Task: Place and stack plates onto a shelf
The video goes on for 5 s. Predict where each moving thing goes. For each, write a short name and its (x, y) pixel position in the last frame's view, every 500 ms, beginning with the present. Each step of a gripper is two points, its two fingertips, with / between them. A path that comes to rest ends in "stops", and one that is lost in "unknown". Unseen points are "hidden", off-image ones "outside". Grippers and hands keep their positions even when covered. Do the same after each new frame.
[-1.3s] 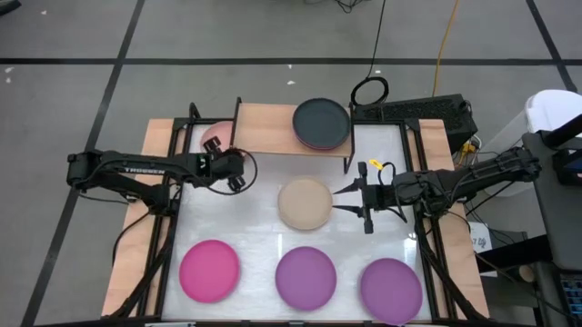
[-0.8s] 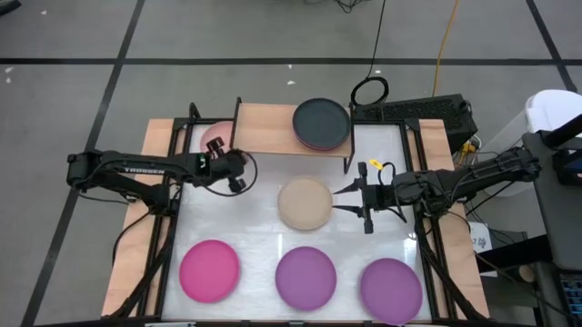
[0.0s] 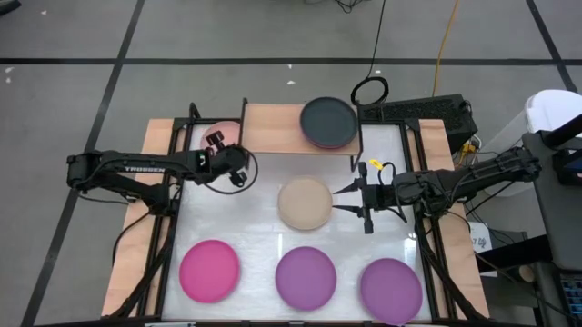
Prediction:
light pink plate: (226, 143) (226, 143) (226, 143) (225, 143) (225, 143) (224, 143) (212, 142) (219, 131) (253, 104) (321, 108) (333, 116)
robot's left gripper: (240, 149)/(240, 149) (229, 155)/(229, 156) (222, 160)/(223, 161) (223, 161)/(226, 166) (222, 162)/(226, 171) (223, 162)/(225, 166) (221, 169)/(221, 170) (216, 149)/(217, 149) (252, 127)/(252, 127) (313, 136)/(313, 137) (324, 141)/(323, 143)
robot's right gripper: (333, 204)/(332, 194) (333, 205)/(332, 194) (333, 205)/(332, 194) (333, 205)/(332, 194) (333, 205)/(332, 194) (333, 205)/(332, 194) (333, 205)/(332, 194) (333, 205)/(332, 194) (340, 199)/(339, 187) (355, 188)/(355, 176) (355, 188)/(355, 176)

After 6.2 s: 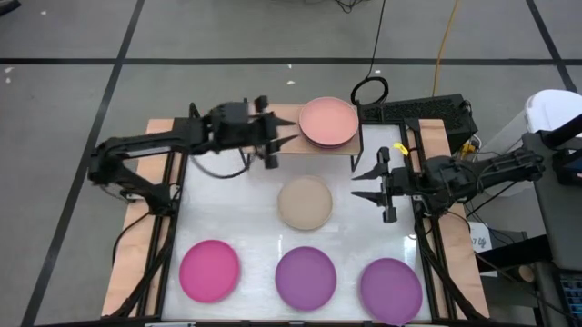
purple plate: (391, 291) (391, 291) (391, 291) (391, 291) (391, 291) (391, 291) (390, 289) (348, 254) (307, 191) (281, 125) (276, 120)
robot's left gripper: (296, 123)/(298, 134) (264, 153)/(265, 165) (254, 170)/(255, 182) (256, 173)/(256, 184) (256, 177)/(256, 189) (256, 178)/(256, 189) (256, 179)/(257, 190) (256, 181)/(256, 192) (255, 179)/(255, 190) (244, 176)/(244, 187) (244, 178)/(244, 189)
robot's right gripper: (352, 192)/(351, 181) (336, 200)/(336, 189) (340, 214)/(340, 205) (364, 246)/(363, 238) (370, 268)/(369, 260) (376, 268)/(375, 260) (376, 264)/(375, 258) (363, 251)/(363, 251) (317, 149)/(317, 149) (292, 98)/(292, 98) (289, 100)/(289, 100)

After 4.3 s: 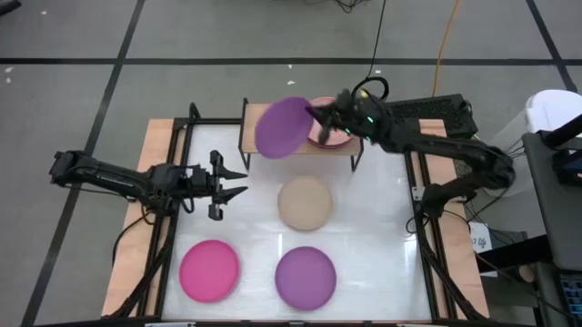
purple plate: (284, 127) (278, 122) (272, 117) (272, 123) stops
robot's left gripper: (248, 176)/(248, 187) (244, 178)/(244, 189) (244, 177)/(244, 188) (244, 177)/(244, 189) (247, 178)/(248, 189) (282, 202)/(281, 212) (291, 219)/(287, 227) (292, 214)/(288, 222) (291, 214)/(290, 218) (293, 218)/(293, 219) (293, 222)/(292, 223)
robot's right gripper: (306, 108)/(306, 108) (289, 98)/(289, 98) (290, 101)/(290, 100) (290, 102)/(291, 100) (292, 96)/(293, 94) (326, 151)/(326, 148) (341, 185)/(341, 182) (343, 196)/(343, 193) stops

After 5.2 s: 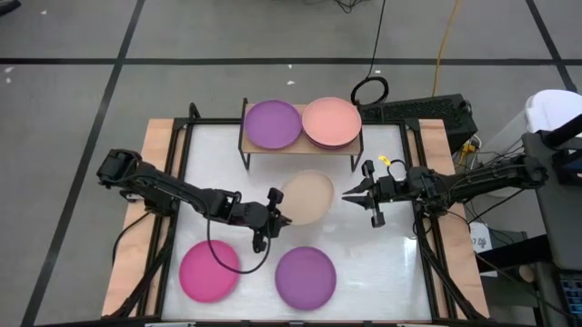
beige plate: (306, 197) (306, 199) (304, 196) (294, 180) (284, 153) (274, 124) stops
robot's left gripper: (292, 222)/(292, 223) (292, 224)/(291, 224) (291, 225)/(291, 226) (288, 219)/(287, 219) (271, 178)/(271, 178) (267, 147)/(267, 148) (266, 138)/(266, 143) (259, 128)/(261, 139) (257, 177)/(258, 190) (254, 181)/(254, 192) (253, 180)/(254, 192)

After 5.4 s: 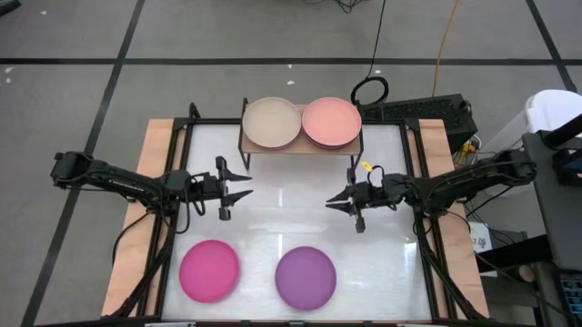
purple plate: (306, 278) (306, 278) (306, 278) (306, 278) (306, 278) (306, 278) (306, 278) (306, 278) (304, 272) (293, 230) (284, 179)
robot's left gripper: (252, 179)/(254, 191) (252, 179)/(254, 191) (253, 179)/(254, 191) (253, 179)/(254, 191) (253, 179)/(254, 191) (253, 179)/(254, 191) (253, 180)/(254, 191) (253, 180)/(254, 192) (253, 180)/(254, 192) (251, 180)/(252, 192) (240, 179)/(240, 191)
robot's right gripper: (325, 206)/(325, 203) (314, 227)/(313, 225) (305, 243)/(304, 240) (306, 252)/(303, 243) (314, 264)/(311, 255) (308, 263)/(305, 254) (303, 265)/(301, 257) (301, 252)/(300, 244) (310, 250)/(309, 242) (304, 239)/(304, 239) (304, 142)/(304, 142)

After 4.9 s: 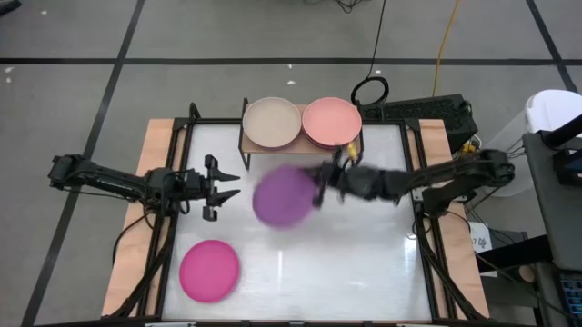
purple plate: (285, 196) (279, 112) (269, 121) (270, 124) stops
magenta plate: (209, 271) (209, 271) (209, 271) (209, 271) (209, 271) (209, 271) (209, 271) (211, 274) (212, 276) (244, 224) (268, 162)
robot's left gripper: (240, 179)/(240, 191) (241, 179)/(241, 192) (242, 181)/(242, 193) (242, 181)/(242, 193) (243, 181)/(242, 193) (250, 191)/(250, 203) (238, 228)/(235, 238) (229, 241)/(225, 251) (226, 247)/(225, 249) (247, 209)/(247, 209) (257, 102)/(257, 103)
robot's right gripper: (299, 168)/(299, 168) (301, 93)/(301, 93) (289, 103)/(289, 103) (294, 97)/(294, 97) (289, 102)/(294, 96) (306, 154)/(305, 141) (329, 200)/(328, 187) stops

